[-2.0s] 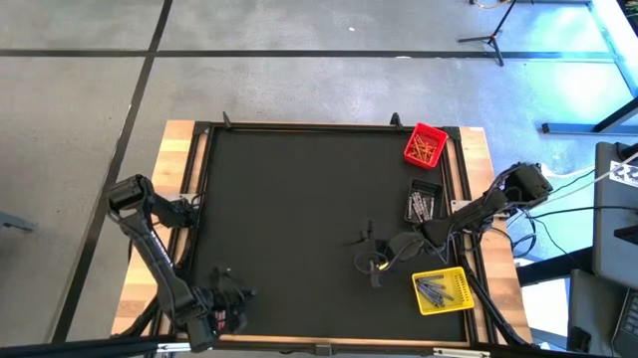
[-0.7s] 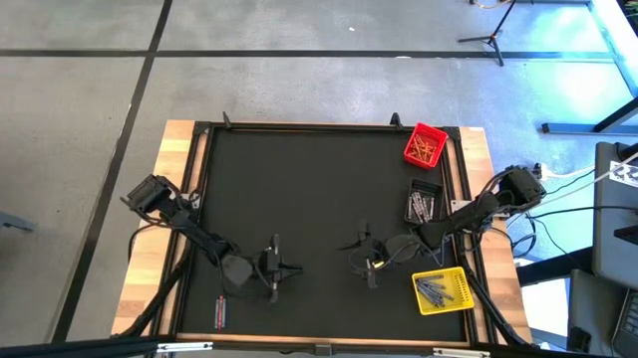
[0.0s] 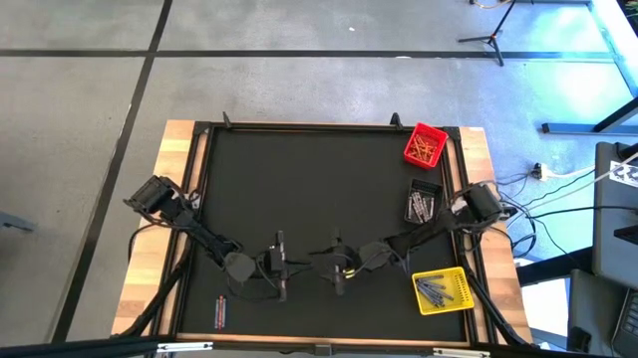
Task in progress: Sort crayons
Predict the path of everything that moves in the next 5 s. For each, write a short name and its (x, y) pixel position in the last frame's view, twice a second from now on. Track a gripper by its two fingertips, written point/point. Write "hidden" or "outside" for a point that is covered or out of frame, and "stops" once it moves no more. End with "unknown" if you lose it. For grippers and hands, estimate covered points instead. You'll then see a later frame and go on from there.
dark blue crayon: (305, 264) (307, 262) (307, 262) (316, 263) (365, 236) hidden hidden hidden hidden hidden hidden
right gripper: (307, 254)/(311, 274) (303, 257)/(305, 271) (304, 262)/(304, 265) (311, 262)/(311, 265) (358, 234)/(358, 237) (382, 215)/(382, 218) (407, 197)/(407, 200) (412, 199)/(412, 202) (418, 201)/(418, 203) (419, 220)/(419, 223) (420, 245)/(420, 248)

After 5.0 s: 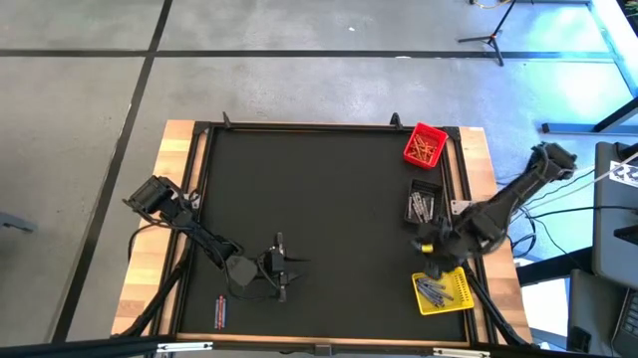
blue crayon: (224, 312) (224, 312) (224, 312) (224, 312) (224, 312) hidden hidden hidden hidden hidden (237, 312)
left gripper: (309, 260)/(309, 262) (309, 260)/(309, 262) (309, 260)/(309, 262) (305, 258)/(304, 266) (298, 256)/(295, 272) (252, 284)/(259, 297) (214, 308)/(229, 316) (213, 310)/(226, 316) (211, 313)/(222, 316) stops
right gripper: (420, 245)/(420, 248) (428, 276)/(428, 279) (431, 282)/(430, 293) (409, 266)/(406, 280) (373, 241)/(369, 255) (353, 237)/(351, 251) (338, 234)/(337, 248) stops

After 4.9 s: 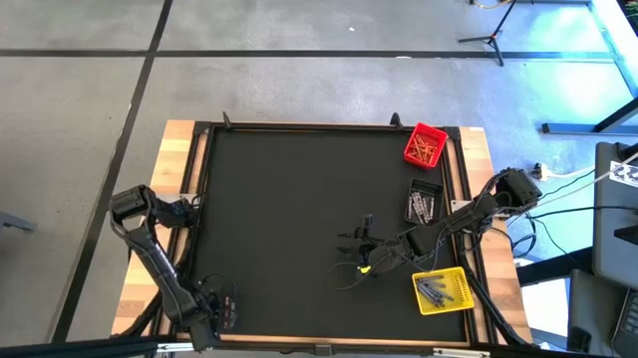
blue crayon: hidden hidden hidden hidden (289, 266) (302, 260) (310, 262) (319, 260) (340, 261) (362, 265) hidden
blue crayon: (232, 312) (256, 310) (271, 309) (276, 308) (277, 307) (278, 307) hidden hidden (278, 307) stops
left gripper: (211, 313)/(220, 315) (213, 313)/(218, 315) (214, 312)/(218, 314) (242, 294)/(245, 297) (276, 272)/(279, 274) (304, 257)/(306, 260) (313, 258)/(315, 262) (303, 259)/(306, 266) (296, 265)/(298, 271) stops
right gripper: (337, 235)/(336, 249) (337, 235)/(336, 249) (335, 235)/(334, 249) (326, 243)/(327, 259) (315, 253)/(318, 272) (304, 257)/(307, 276) (306, 259)/(307, 265) (312, 258)/(313, 262) (331, 260)/(331, 263) (370, 269)/(370, 272) (410, 281)/(410, 284)

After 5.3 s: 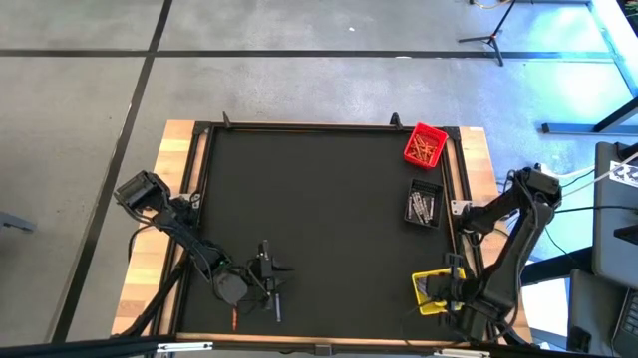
blue crayon: (278, 307) (278, 307) hidden hidden hidden hidden hidden hidden hidden (286, 310) (290, 292)
left gripper: (294, 268)/(294, 271) (294, 268)/(294, 271) (307, 276)/(307, 278) (297, 287)/(301, 290) (283, 299)/(292, 304) (272, 309)/(284, 314) (273, 309)/(282, 312) (275, 308)/(280, 310) (278, 308)/(282, 310) (288, 307)/(290, 311) (292, 288)/(294, 292)
right gripper: (431, 286)/(431, 289) (432, 281)/(431, 295) (409, 275)/(407, 290) (387, 262)/(384, 278) (364, 249)/(362, 263) (346, 238)/(345, 252) (345, 238)/(344, 252) (345, 238)/(344, 252) (341, 239)/(340, 253) (333, 249)/(334, 266) (320, 266)/(328, 284)

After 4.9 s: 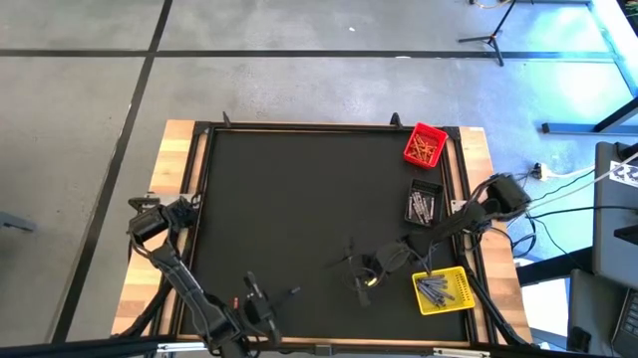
blue crayon: (288, 295) (299, 276) (315, 277) (331, 277) hidden hidden (434, 285) hidden hidden (437, 283) (437, 283)
left gripper: (290, 291)/(292, 295) (300, 273)/(302, 277) (299, 276)/(302, 282) (298, 279)/(303, 287) (298, 280)/(303, 289) (298, 280)/(303, 289) (298, 280)/(303, 289) (290, 286)/(296, 294) (265, 300)/(275, 307) (234, 313)/(247, 319) (230, 314)/(241, 318)
right gripper: (324, 266)/(332, 284) (306, 267)/(312, 284) (316, 271)/(320, 282) (326, 275)/(328, 280) (366, 278)/(367, 281) (415, 281)/(415, 284) (431, 280)/(430, 291) (404, 269)/(401, 285) (371, 243)/(368, 261) (348, 233)/(344, 248) (345, 234)/(341, 250)

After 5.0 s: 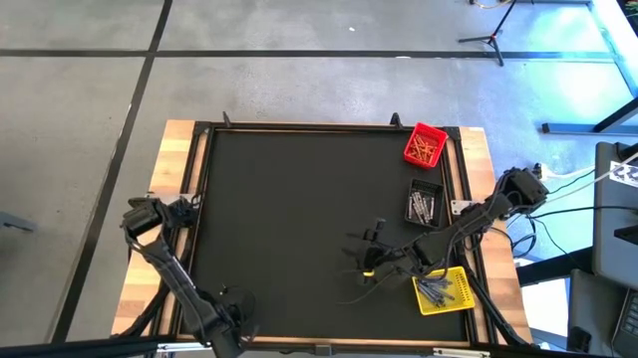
red crayon: hidden hidden (261, 304) (295, 296) (314, 283) (340, 253) (366, 221) (394, 185) (423, 150) hidden hidden
left gripper: (230, 314)/(241, 318) (233, 313)/(238, 316) (260, 302)/(263, 305) (296, 293)/(297, 297) (310, 286)/(312, 290) (313, 289)/(314, 293) (314, 292)/(316, 296) (315, 293)/(316, 297) (315, 294)/(316, 297) (312, 274)/(312, 277) (300, 220)/(300, 222)
right gripper: (345, 234)/(341, 250) (345, 235)/(341, 250) (339, 251)/(338, 267) (322, 280)/(327, 296) (316, 279)/(319, 290) (335, 251)/(337, 257) (360, 219)/(359, 223) (391, 181)/(389, 189) (423, 144)/(419, 155) (383, 141)/(379, 153) (359, 136)/(356, 150)

